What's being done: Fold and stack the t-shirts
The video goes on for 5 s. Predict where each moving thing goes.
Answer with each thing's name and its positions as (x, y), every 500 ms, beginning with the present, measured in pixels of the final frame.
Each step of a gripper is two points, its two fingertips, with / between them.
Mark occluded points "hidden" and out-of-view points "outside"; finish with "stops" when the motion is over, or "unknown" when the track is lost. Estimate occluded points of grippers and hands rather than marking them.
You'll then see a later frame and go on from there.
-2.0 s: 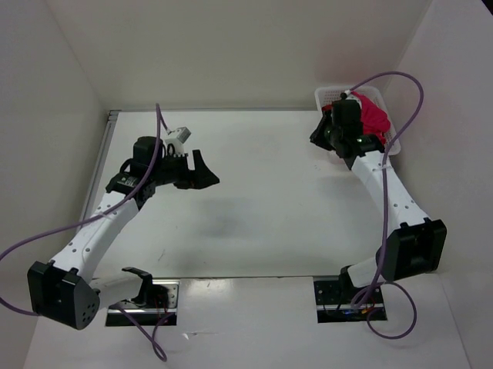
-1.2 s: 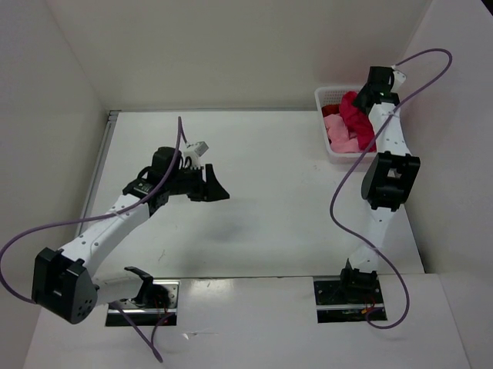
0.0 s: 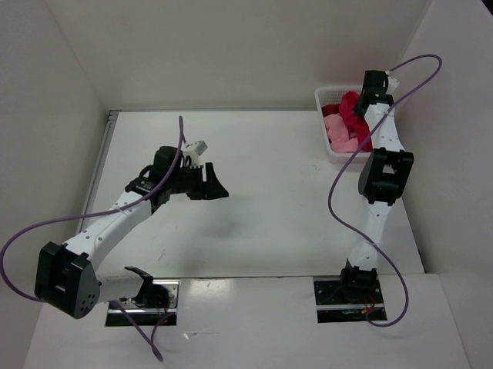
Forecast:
crimson t-shirt: (364, 121) (318, 110) (276, 133) (243, 214) (245, 216) (248, 211) (235, 191) (232, 192) (267, 243) (277, 258) (277, 258)
left gripper: (211, 163)/(229, 195) (189, 146)/(214, 174) (172, 135)/(201, 161) (163, 136)/(190, 161) (207, 173)/(219, 203) (217, 179)/(223, 208) (183, 135)/(184, 148) (136, 75)/(134, 94) (163, 107)/(177, 134) (223, 162)/(232, 194) (250, 187)/(252, 219)
right gripper: (357, 107)/(355, 111) outside outside (281, 135)/(283, 139) (300, 138)/(302, 142) (307, 137)/(309, 142) (299, 144)/(301, 148) (278, 135)/(280, 140) (309, 145)/(293, 169) (294, 169)/(282, 202) (281, 185)/(274, 219)

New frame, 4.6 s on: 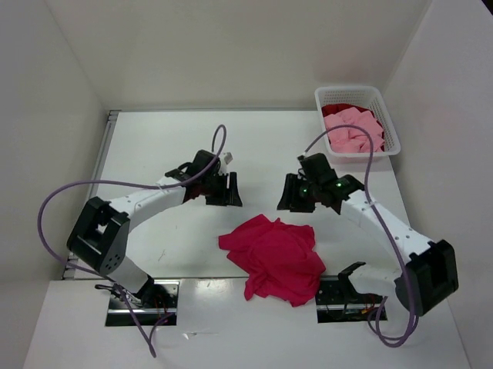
crimson t-shirt: (277, 258) (277, 258) (273, 249) (237, 163) (227, 147) (260, 181) (252, 182) stops
left gripper: (235, 172)/(242, 205) (252, 192)/(252, 221) (244, 211)/(243, 215) (188, 136)/(186, 139) (143, 98)/(140, 104) (166, 127)/(169, 137) (166, 112)/(186, 138) (184, 162)/(199, 191) (197, 187)/(208, 216) (198, 188)/(208, 217) (199, 195)/(206, 218)
right gripper: (287, 175)/(277, 208) (280, 190)/(274, 221) (276, 211)/(278, 214) (280, 129)/(283, 134) (302, 81)/(305, 87) (290, 53)/(288, 63) (284, 82)/(268, 111) (298, 140)/(279, 169) (304, 179)/(283, 207) (308, 186)/(286, 213) (311, 191)/(287, 218)

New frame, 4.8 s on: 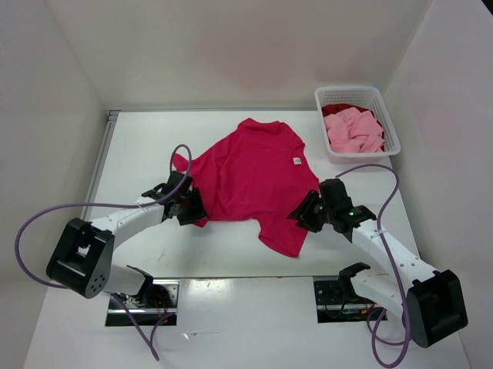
left gripper: (198, 188)/(207, 218) (201, 208)/(203, 219) (170, 161)/(169, 166) (144, 126)/(159, 145) (147, 146)/(166, 170) (162, 169)/(168, 181) (169, 174)/(168, 179) (171, 171)/(171, 176) (160, 155)/(161, 159) (152, 163)/(165, 180) (159, 176)/(165, 187)
right gripper: (311, 191)/(287, 218) (311, 191)/(287, 218) (310, 191)/(287, 219) (306, 194)/(285, 222) (300, 212)/(285, 237) (290, 237)/(290, 257) (285, 245)/(295, 262) (287, 245)/(290, 252) (301, 201)/(303, 205) stops

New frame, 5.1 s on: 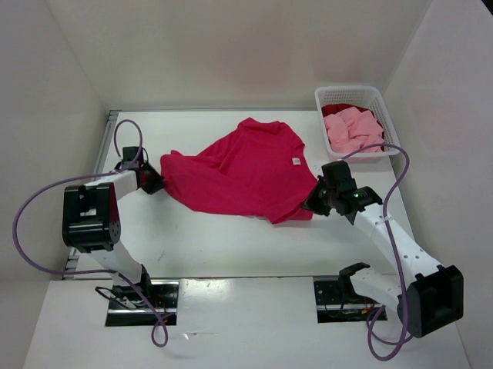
left gripper: (164, 181)/(164, 185) (148, 157)/(147, 160) (155, 158)/(155, 169) (158, 175)/(160, 185) (161, 191)/(165, 202) (161, 201)/(166, 211) (156, 195)/(160, 202) (158, 198)/(159, 203) (159, 195)/(163, 205) (159, 197)/(162, 206) (157, 199)/(158, 205)
right gripper: (300, 204)/(303, 208) (303, 200)/(306, 204) (305, 195)/(307, 199) (307, 192)/(309, 196) (309, 189)/(311, 193) (309, 188)/(311, 192) (304, 194)/(306, 198) stops

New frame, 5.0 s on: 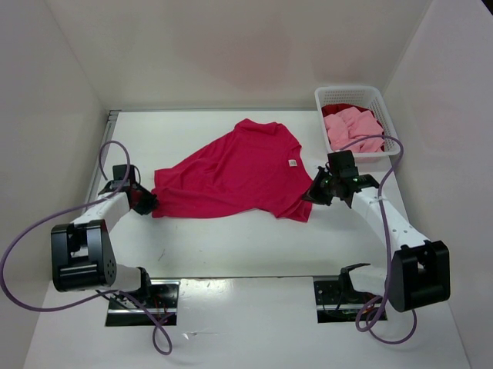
crimson t-shirt: (242, 175) (242, 175) (242, 175) (241, 169) (231, 125) (264, 104) (235, 128) (224, 88) (230, 133) (226, 161) (229, 166)
left gripper: (157, 199)/(158, 204) (159, 197)/(162, 205) (159, 197)/(160, 203) (153, 179)/(152, 184) (120, 92)/(119, 98) (100, 52)/(99, 57) (126, 79)/(124, 83) (113, 72)/(111, 77) (135, 140)/(133, 144) (145, 191)/(144, 196) (147, 190)/(147, 195)
right gripper: (302, 196)/(304, 200) (302, 196)/(304, 200) (302, 196)/(304, 200) (303, 172)/(305, 176) (334, 92)/(336, 97) (395, 29)/(396, 36) (333, 47)/(335, 53) (328, 42)/(330, 48) (315, 140)/(317, 145) (312, 188)/(314, 193) (305, 184)/(307, 187)

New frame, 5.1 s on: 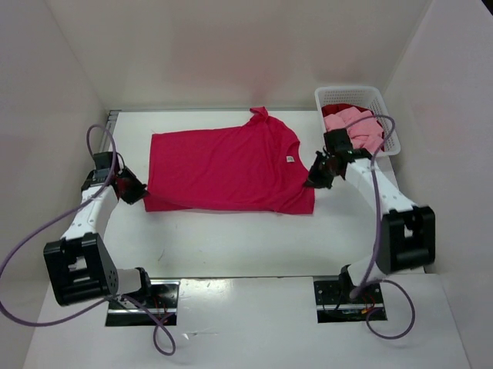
crimson t-shirt: (230, 167) (227, 162) (225, 160) (225, 159) (224, 159) (216, 160) stops
left gripper: (148, 190)/(147, 194) (148, 174)/(148, 181) (149, 177)/(149, 186) (149, 192)/(149, 203) (148, 198)/(149, 205) (134, 192)/(136, 199) (134, 192)/(136, 199) (134, 192)/(137, 199) (136, 191)/(138, 199) (174, 183)/(178, 190) (206, 176)/(210, 182)
right gripper: (303, 183)/(306, 186) (297, 151)/(299, 156) (299, 154)/(302, 159) (308, 178)/(311, 184) (304, 178)/(313, 187) (292, 183)/(300, 193) (284, 185)/(294, 190) (293, 182)/(296, 185) (298, 178)/(302, 183) (283, 180)/(286, 183) (270, 181)/(274, 183)

